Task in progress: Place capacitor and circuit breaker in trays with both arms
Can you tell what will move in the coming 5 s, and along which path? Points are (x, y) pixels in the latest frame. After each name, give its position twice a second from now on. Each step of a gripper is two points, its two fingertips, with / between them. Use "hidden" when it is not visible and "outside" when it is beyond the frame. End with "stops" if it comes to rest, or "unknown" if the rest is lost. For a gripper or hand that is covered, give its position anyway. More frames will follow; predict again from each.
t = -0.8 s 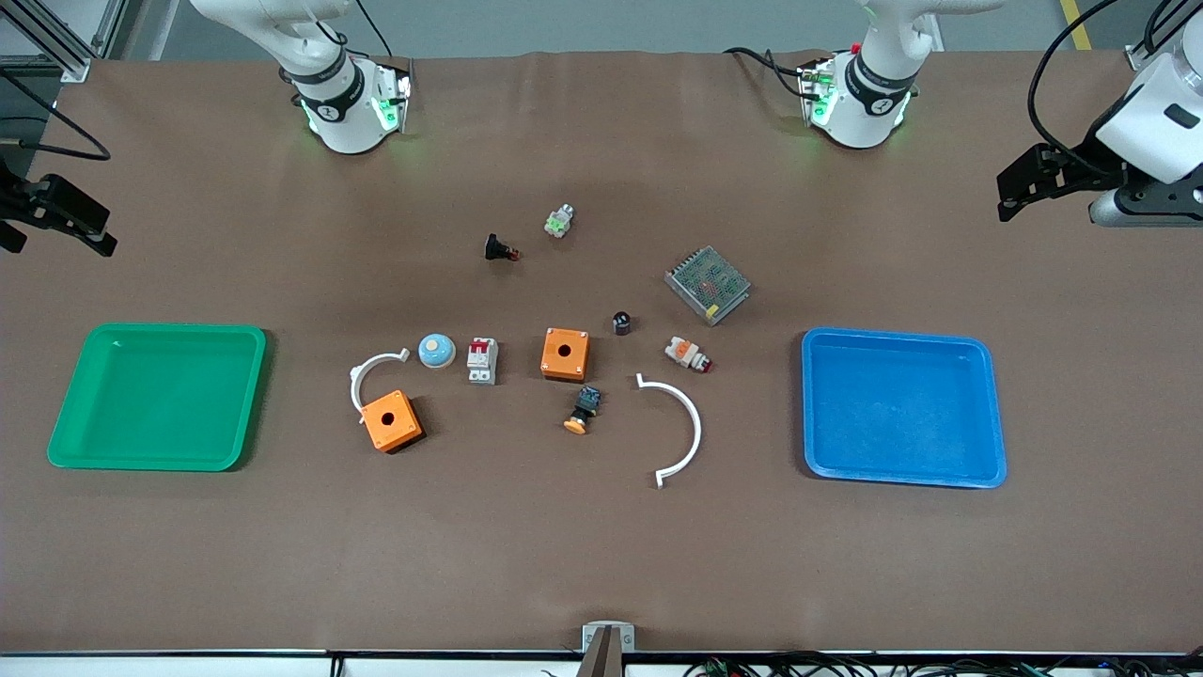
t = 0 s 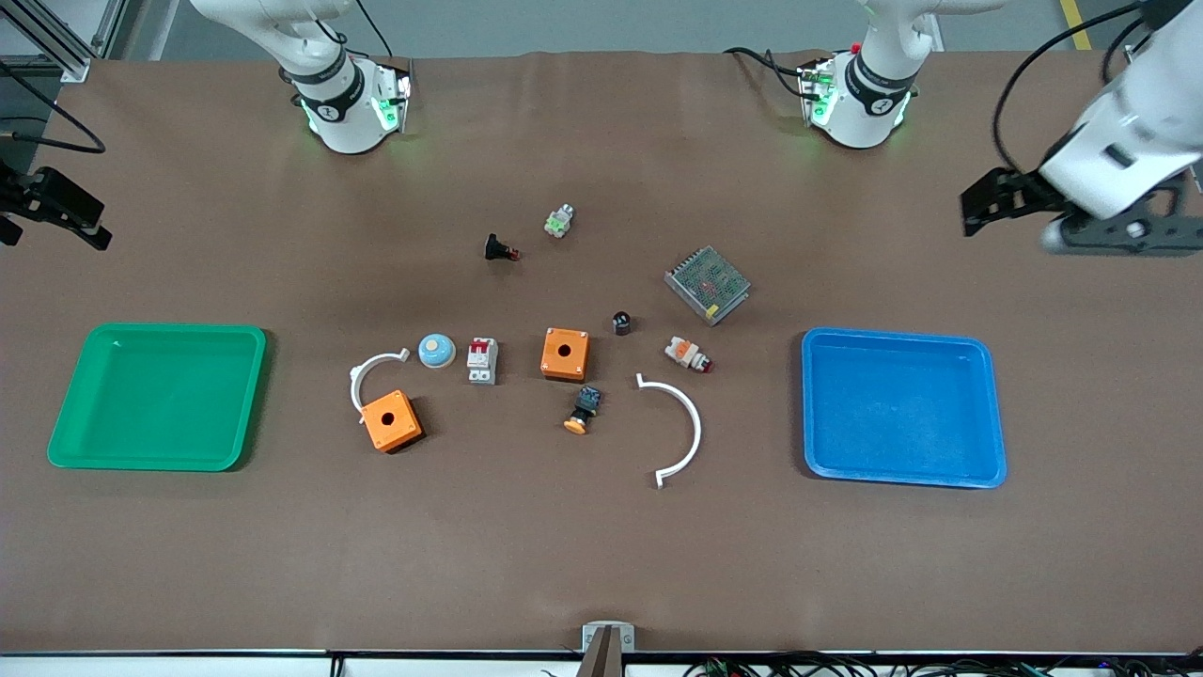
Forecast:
white and red circuit breaker: (483, 359) (483, 359) (483, 359) (483, 359) (483, 359) (483, 359) (483, 359) (483, 359) (470, 361) (346, 355) (207, 348)
small black cylindrical capacitor: (620, 322) (620, 322) (620, 322) (620, 322) hidden hidden hidden hidden hidden hidden (756, 391)
robot's left gripper: (962, 232)/(1042, 234) (811, 287)/(878, 291) (683, 298)/(740, 292) (616, 314)/(661, 297) (606, 318)/(639, 305) (603, 323)/(632, 312) (606, 325)/(631, 315) (610, 326)/(629, 318) (609, 332)/(625, 326) (661, 353)/(678, 345) (759, 391)/(776, 382)
robot's right gripper: (22, 240)/(105, 244) (40, 243)/(123, 246) (231, 249)/(303, 249) (375, 320)/(434, 319) (435, 346)/(487, 347) (448, 352)/(498, 353) (453, 360)/(501, 361) (469, 364)/(490, 365) (460, 361)/(482, 361) (357, 339)/(381, 342) (185, 351)/(211, 354)

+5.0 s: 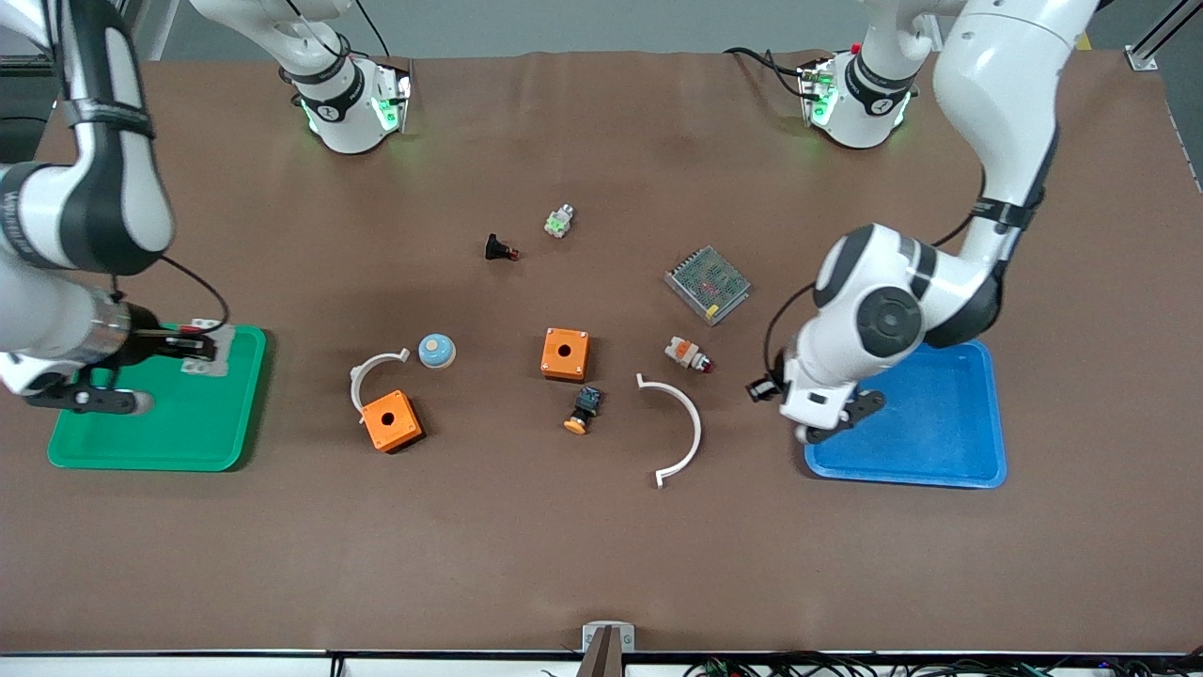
white and red circuit breaker: (207, 348) (169, 366) (131, 385) (139, 392) (150, 399) (160, 406) stops
small black cylindrical capacitor: (756, 391) (819, 401) (883, 411) (890, 409) (894, 407) stops
robot's left gripper: (759, 391)/(776, 382) (832, 407)/(849, 399) (883, 412)/(900, 405) (893, 407)/(910, 401) (890, 409)/(914, 401) (901, 424)/(946, 406) (933, 435)/(984, 417) (980, 420)/(1043, 403) (1023, 328)/(1105, 315) (1026, 249)/(1112, 239) (1031, 242)/(1114, 235)
robot's right gripper: (185, 351)/(211, 354) (114, 372)/(139, 373) (106, 388)/(130, 389) (127, 403)/(150, 404) (133, 408)/(155, 409) (129, 408)/(159, 410) (115, 425)/(170, 425) (106, 392)/(165, 394) (117, 297)/(186, 304) (63, 224)/(140, 233) (27, 219)/(107, 227)

